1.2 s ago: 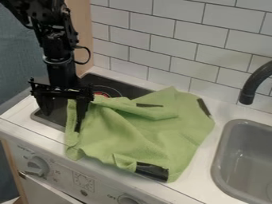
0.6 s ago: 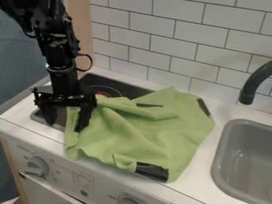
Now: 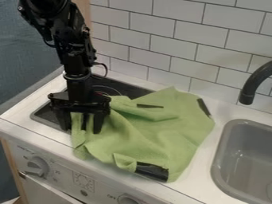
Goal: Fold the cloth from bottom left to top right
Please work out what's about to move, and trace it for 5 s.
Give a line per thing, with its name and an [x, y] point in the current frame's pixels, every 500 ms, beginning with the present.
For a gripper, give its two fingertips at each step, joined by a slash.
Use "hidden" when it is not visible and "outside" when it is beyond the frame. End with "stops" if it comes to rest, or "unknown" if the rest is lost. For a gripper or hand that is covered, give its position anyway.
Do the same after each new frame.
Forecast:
green cloth: [144, 132] [146, 132] [147, 132] [135, 128] [137, 127] [144, 126] [153, 121] [159, 122] [161, 124] [159, 124] [158, 123]
black robot gripper: [66, 130]/[96, 133] [76, 129]/[97, 131] [88, 130]/[94, 131] [61, 133]/[70, 134] [69, 111]/[79, 111] [92, 88]/[102, 88] [138, 86]/[146, 86] [160, 103]/[170, 103] [162, 112]/[182, 114] [157, 113]/[187, 116] [158, 101]/[191, 103]

